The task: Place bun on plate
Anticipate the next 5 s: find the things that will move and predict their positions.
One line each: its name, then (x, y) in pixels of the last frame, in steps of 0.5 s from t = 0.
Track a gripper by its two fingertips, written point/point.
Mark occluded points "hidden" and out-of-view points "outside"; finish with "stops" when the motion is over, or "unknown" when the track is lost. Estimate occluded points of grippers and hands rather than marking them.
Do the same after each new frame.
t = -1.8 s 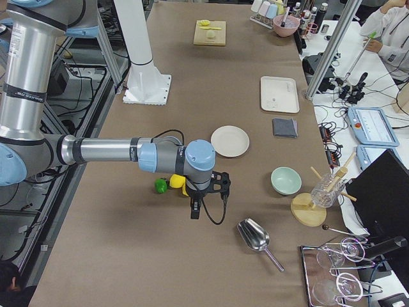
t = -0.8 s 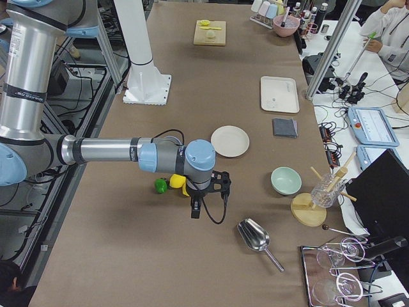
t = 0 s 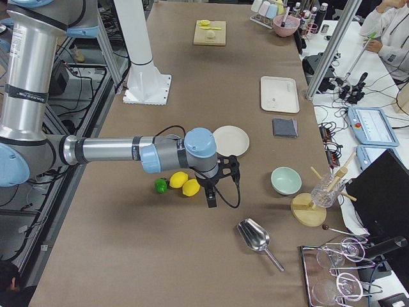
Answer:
round cream plate: (230, 141) (230, 141) (230, 141) (230, 141) (230, 141) (230, 138) (230, 125) (228, 103) (225, 88) (221, 85) (220, 86)
robot's right gripper: (210, 182)/(213, 204) (222, 168)/(223, 188) (228, 155)/(229, 172) (234, 149)/(235, 164) (231, 150)/(232, 162) (230, 154)/(230, 157) (232, 139)/(231, 140) (229, 113)/(228, 114) (220, 95)/(220, 96) (217, 96)/(217, 97) (217, 93)/(216, 97)

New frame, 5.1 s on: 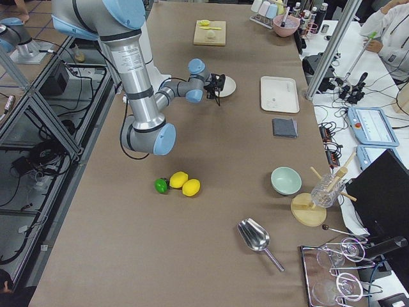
small pale bun: (211, 34) (211, 34) (211, 34) (211, 34) (211, 34) (211, 34) (211, 34) (211, 34) (211, 34) (214, 43) (218, 53)
robot's left gripper: outside outside/(237, 1) (235, 11)/(234, 14) (229, 25)/(227, 30) (218, 26)/(215, 31) (213, 33)/(211, 38) (212, 34)/(210, 39) (212, 35)/(210, 38) (212, 37)/(212, 38) (218, 43)/(217, 44) (222, 54)/(222, 54)
robot's right gripper: (218, 92)/(217, 97) (225, 87)/(222, 100) (233, 102)/(230, 116) (229, 130)/(229, 147) (217, 154)/(218, 174) (213, 163)/(214, 184) (212, 165)/(214, 186) (213, 165)/(214, 186) (213, 165)/(214, 186) (212, 166)/(213, 187) (209, 168)/(210, 189)

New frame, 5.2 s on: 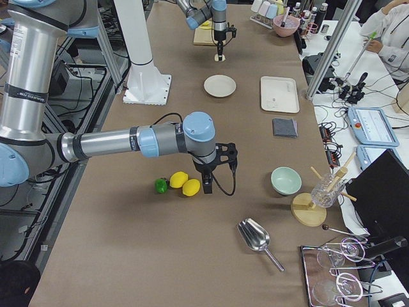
small pale bun: (220, 58) (219, 70) (219, 80) (219, 84) stops
robot's left gripper: (220, 60)/(220, 61) (217, 75)/(217, 76) (218, 81)/(218, 82) (219, 79)/(218, 84) (219, 76)/(219, 82) (226, 55)/(225, 62) (239, 21)/(237, 29) outside outside outside outside
robot's right gripper: (208, 169)/(210, 190) (208, 170)/(209, 191) (207, 171)/(208, 192) (206, 172)/(207, 194) (206, 173)/(206, 194) (200, 179)/(198, 202) (197, 183)/(194, 206) stops

